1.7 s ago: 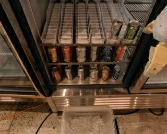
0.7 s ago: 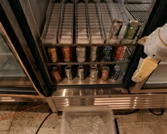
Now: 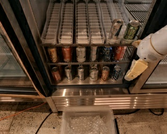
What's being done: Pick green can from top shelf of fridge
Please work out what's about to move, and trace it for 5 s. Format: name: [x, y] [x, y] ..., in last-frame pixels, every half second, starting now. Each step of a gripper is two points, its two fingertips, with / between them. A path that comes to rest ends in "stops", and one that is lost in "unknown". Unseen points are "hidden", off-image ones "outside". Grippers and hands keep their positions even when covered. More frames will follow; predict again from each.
robot gripper: [126, 79]/[132, 44] [121, 71]/[137, 43] [118, 64]/[139, 43] [117, 58]/[141, 44] [117, 56]/[142, 43] [117, 55]/[142, 43] [116, 54]/[140, 41] [115, 53]/[139, 40] [114, 52]/[138, 39] [112, 51]/[136, 39] [112, 50]/[135, 38]

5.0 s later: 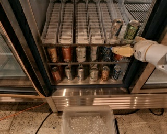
robot gripper: [112, 50]/[135, 38] [112, 47]/[137, 38] [113, 45]/[139, 37] [114, 43]/[140, 37] [116, 43]/[137, 37] [118, 42]/[134, 37] [117, 41]/[134, 37] [117, 41]/[136, 35] [117, 37]/[138, 32] [120, 36]/[139, 31] [122, 36]/[141, 31]

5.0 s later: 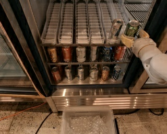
green can: [131, 31] [131, 31] [132, 31] [132, 31] [131, 30] [130, 29] [128, 28] [128, 28] [128, 27] [129, 26] [133, 23]
robot gripper: [122, 36]/[141, 31] [122, 36]/[139, 31] [122, 36]/[139, 31] [122, 35]/[139, 30] [122, 33]/[139, 29] [122, 30]/[137, 27] [122, 28]/[136, 25] [122, 28]/[136, 25] [122, 28]/[136, 24] [123, 25]/[138, 23] [126, 22]/[141, 20]

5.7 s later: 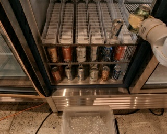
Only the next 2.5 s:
green can: [139, 19] [145, 22] [150, 23] [151, 25] [148, 27] [130, 39]
robot gripper: [130, 17]/[147, 16] [134, 21]/[152, 18] [138, 24]/[156, 19] [139, 26]/[157, 21] [136, 28]/[154, 22] [118, 42]/[136, 32]

